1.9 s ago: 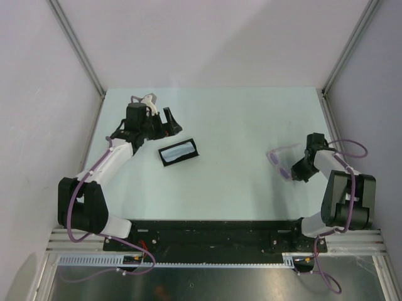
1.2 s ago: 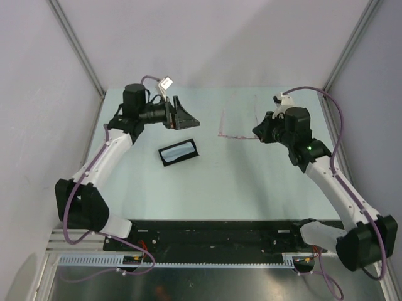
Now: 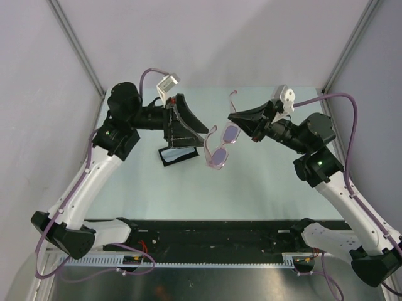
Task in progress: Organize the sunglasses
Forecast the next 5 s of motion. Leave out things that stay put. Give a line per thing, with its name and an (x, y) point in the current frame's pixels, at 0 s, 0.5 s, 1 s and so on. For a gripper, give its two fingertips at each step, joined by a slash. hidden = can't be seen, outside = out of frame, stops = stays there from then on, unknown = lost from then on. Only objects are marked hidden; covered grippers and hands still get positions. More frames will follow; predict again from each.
pink sunglasses with purple lenses: (222, 140) (220, 138) (216, 139) (215, 141) (213, 140) (210, 142) (207, 145) (207, 146) (206, 145) (206, 142) (204, 140)
robot's left gripper: (209, 131)/(207, 142) (203, 139)/(199, 157) (211, 139)/(207, 156) (214, 137)/(211, 151) (212, 132)/(209, 148) (206, 123)/(205, 139) (203, 122)/(201, 140) (205, 127)/(203, 143) (201, 124)/(200, 140) (197, 121)/(197, 131) (205, 131)/(203, 134)
robot's right gripper: (230, 114)/(230, 114) (228, 112)/(228, 112) (222, 114)/(222, 114) (220, 115)/(220, 115) (220, 113)/(220, 113) (218, 112)/(218, 112) (212, 117)/(212, 117) (208, 114)/(208, 114) (207, 113)/(207, 113) (213, 109)/(213, 109) (208, 108)/(208, 108)

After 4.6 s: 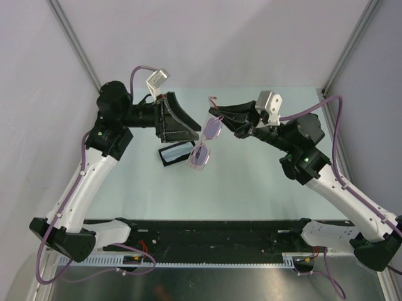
pink sunglasses with purple lenses: (205, 141) (204, 140) (204, 140) (206, 141) (211, 133) (216, 124) (216, 114) (215, 111) (212, 110) (210, 113) (211, 121)
robot's left gripper: (201, 128)/(199, 135) (205, 133)/(204, 135) (205, 138)/(204, 140) (205, 139)/(205, 139) (211, 130)/(211, 130) (215, 123)/(215, 123) (213, 112)/(213, 112) (213, 109)/(213, 109) (211, 110)/(211, 110) (209, 113)/(209, 113) (211, 123)/(211, 123)
robot's right gripper: (210, 108)/(210, 108) (208, 108)/(208, 108) (208, 107)/(208, 107) (207, 109)/(209, 106) (213, 116)/(230, 87) (231, 115)/(253, 88) (235, 110)/(239, 104) (211, 113)/(211, 112) (213, 107)/(213, 106) (238, 93)/(244, 86) (215, 104)/(229, 91)

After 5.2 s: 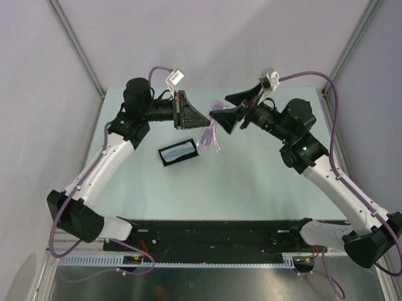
pink sunglasses with purple lenses: (212, 125) (212, 121) (197, 109) (182, 100) (173, 100) (168, 101) (167, 102) (167, 102) (168, 102) (174, 101) (188, 107)
robot's left gripper: (211, 123)/(211, 123) (210, 119)/(210, 119) (202, 103)/(202, 103) (179, 99)/(179, 99) (168, 101)/(168, 101) (165, 101)/(165, 101) (164, 102)/(164, 102) (164, 103)/(164, 103) (162, 105)/(167, 101) (149, 106)/(164, 96) (149, 102)/(166, 103)
robot's right gripper: (211, 111)/(225, 97) (211, 111)/(226, 97) (206, 115)/(224, 99) (189, 125)/(200, 112) (177, 128)/(181, 122) (171, 126)/(175, 120) (169, 126)/(173, 120) (172, 118)/(172, 118) (173, 118)/(173, 118) (180, 116)/(180, 116) (205, 106)/(205, 106)

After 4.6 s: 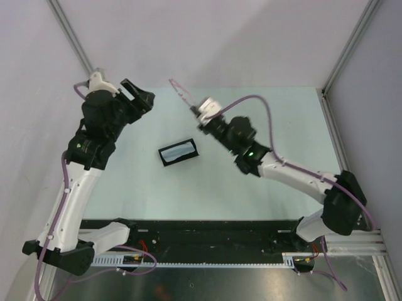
pink sunglasses with purple lenses: (183, 94) (190, 111) (185, 135) (185, 145) (183, 143) (178, 119) (172, 93) (171, 86) (169, 84) (173, 85) (180, 91)
robot's left gripper: (137, 104)/(153, 94) (156, 101)/(172, 108) (181, 117)/(186, 125) (189, 136)/(191, 141) (178, 124)/(189, 129) (149, 110)/(164, 105) (165, 112)/(169, 108) (173, 99)/(175, 100) (176, 98)/(177, 99) (178, 99)/(178, 99) (183, 108)/(183, 108)
robot's right gripper: (190, 108)/(190, 108) (203, 114)/(203, 114) (199, 133)/(199, 133) (198, 142)/(198, 142) (198, 140)/(198, 140) (189, 121)/(189, 121) (186, 99)/(186, 99) (188, 92)/(188, 92) (187, 92)/(187, 92) (186, 94)/(188, 93) (212, 90)/(219, 86)

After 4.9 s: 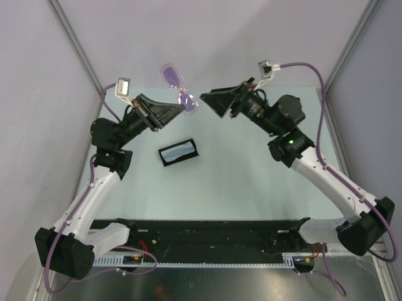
pink sunglasses with purple lenses: (179, 88) (185, 107) (187, 110) (187, 109) (187, 108) (187, 107) (186, 106) (197, 113) (203, 121) (204, 123) (206, 126)
robot's left gripper: (183, 105)/(183, 105) (186, 124)/(186, 124) (186, 127)/(186, 127) (187, 126)/(187, 126) (187, 124)/(187, 124) (187, 124)/(187, 124) (187, 123)/(187, 124) (160, 112)/(169, 112) (142, 145)/(153, 136) (152, 141)/(157, 138) (162, 150)/(165, 149)
robot's right gripper: (202, 94)/(212, 90) (201, 96)/(204, 90) (189, 113)/(190, 110) (202, 100)/(206, 95) (191, 111)/(193, 105) (187, 111)/(188, 109) (186, 109)/(186, 109) (201, 104)/(201, 104) (205, 120)/(205, 120) (204, 124)/(204, 124) (206, 125)/(206, 125)

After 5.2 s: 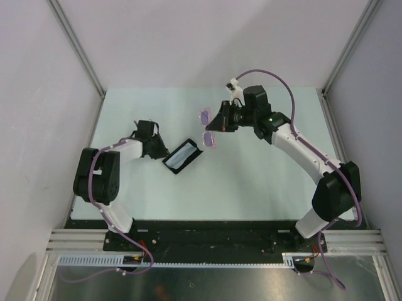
pink sunglasses with purple lenses: (207, 129) (201, 140) (198, 150) (196, 156) (195, 159) (195, 160) stops
open black glasses case: (182, 156) (190, 161) (196, 163) stops
robot's left gripper: (166, 155)/(169, 154) (176, 166)/(178, 165) (183, 173)/(185, 172) (179, 171)/(180, 170) (178, 170)/(179, 170) (178, 170)/(179, 170) (178, 171)/(179, 170) (178, 171)/(179, 170) (179, 170)/(181, 169) (179, 170)/(181, 169) (180, 167)/(182, 165)
robot's right gripper: (207, 128)/(207, 128) (199, 140)/(199, 140) (197, 147)/(197, 147) (194, 153)/(194, 153) (193, 157)/(193, 157) (194, 159)/(194, 159) stops

